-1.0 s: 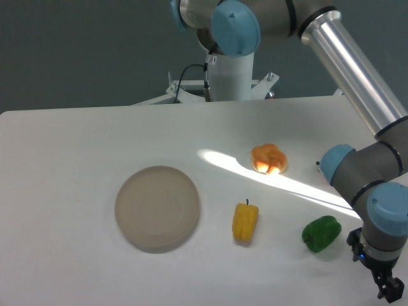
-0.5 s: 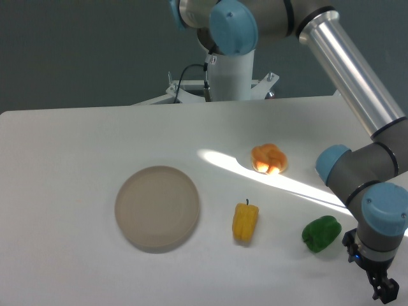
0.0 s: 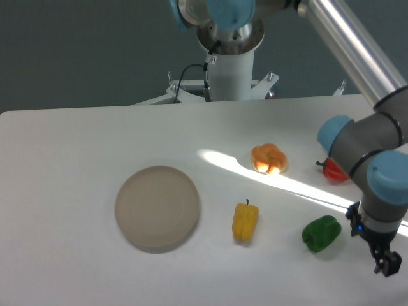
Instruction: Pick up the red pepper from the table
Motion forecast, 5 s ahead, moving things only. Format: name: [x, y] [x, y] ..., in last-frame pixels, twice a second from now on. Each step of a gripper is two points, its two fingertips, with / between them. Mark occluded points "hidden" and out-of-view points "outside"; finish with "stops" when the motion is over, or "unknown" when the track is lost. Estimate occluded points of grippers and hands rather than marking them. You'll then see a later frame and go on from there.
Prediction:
red pepper: [339, 168] [339, 168] [339, 168] [339, 168] [339, 168] [339, 168] [339, 168] [339, 169] [335, 188] [328, 207] [316, 224]
gripper: [379, 270]/[356, 235] [382, 225]/[366, 191] [379, 193]/[367, 161] [361, 185]/[354, 154] [354, 185]/[348, 154] [347, 183]/[341, 153] [344, 184]/[337, 154] [343, 179]/[340, 162] [348, 195]/[344, 179] [336, 221]/[330, 204] [326, 237]/[319, 219]

